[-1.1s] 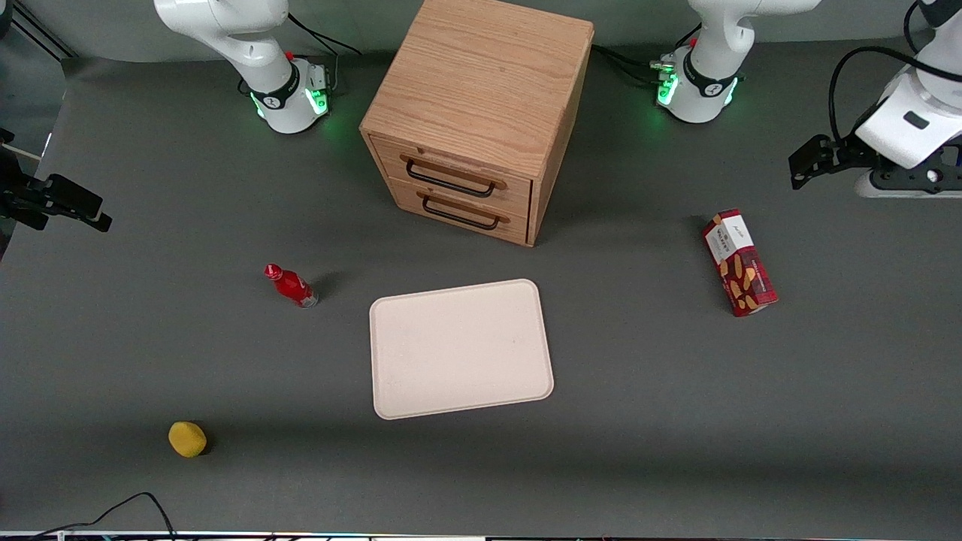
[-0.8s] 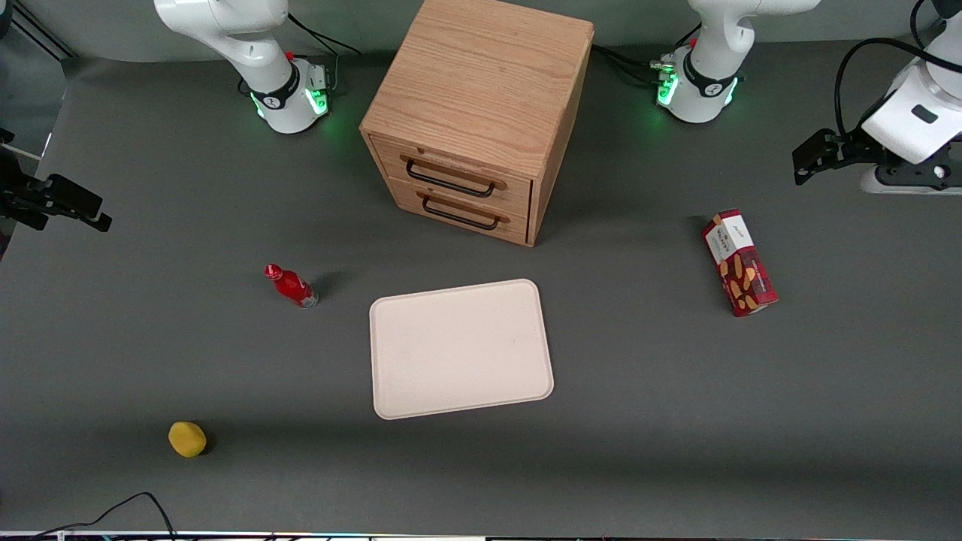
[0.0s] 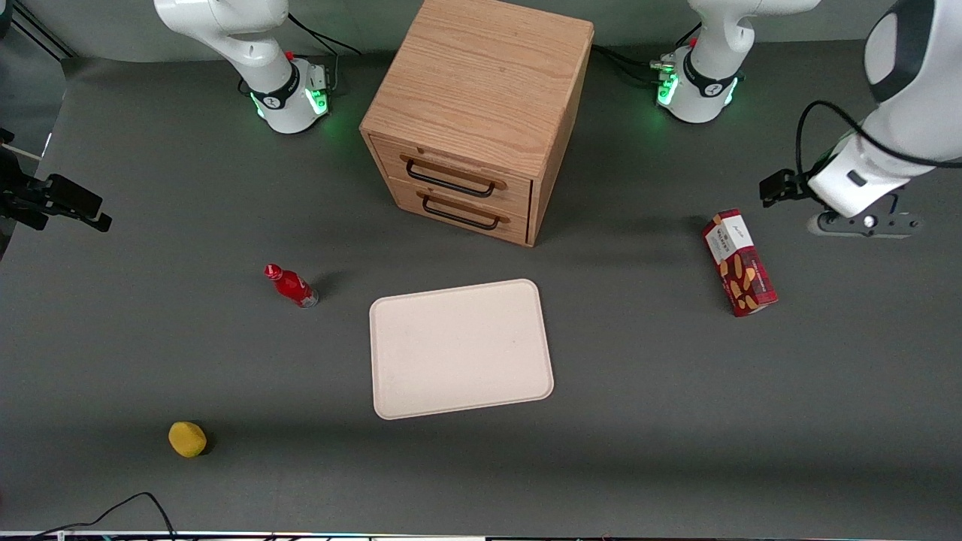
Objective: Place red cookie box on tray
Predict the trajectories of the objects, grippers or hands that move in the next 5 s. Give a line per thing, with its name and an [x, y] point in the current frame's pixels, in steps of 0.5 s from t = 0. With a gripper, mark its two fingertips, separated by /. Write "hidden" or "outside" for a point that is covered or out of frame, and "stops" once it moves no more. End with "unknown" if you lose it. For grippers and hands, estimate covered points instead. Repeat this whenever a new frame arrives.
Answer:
red cookie box: [740, 263] [740, 263] [740, 263] [740, 263] [740, 263] [742, 263] [749, 254] [777, 214] [771, 177] [621, 232] [523, 288]
gripper: [766, 203]/[822, 204] [751, 236]/[798, 234] [732, 261]/[773, 259] [726, 273]/[764, 271] [729, 275]/[763, 273] [739, 277]/[751, 276] [742, 271]/[750, 270] [778, 230]/[789, 230] [769, 192]/[781, 191] [622, 242]/[632, 238] [523, 309]/[532, 304]

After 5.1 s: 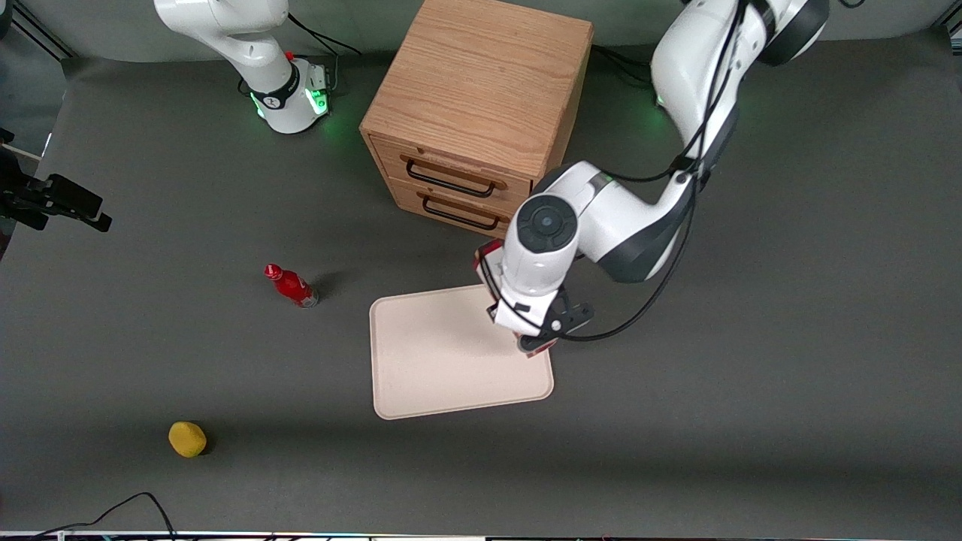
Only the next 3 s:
red cookie box: [514, 298] [513, 327] stops
gripper: [515, 318]/[523, 314] [516, 342]/[524, 338] [514, 348]/[522, 345] [501, 355]/[533, 341] [503, 333]/[545, 317] [584, 282]/[636, 279] [722, 230]/[780, 234]

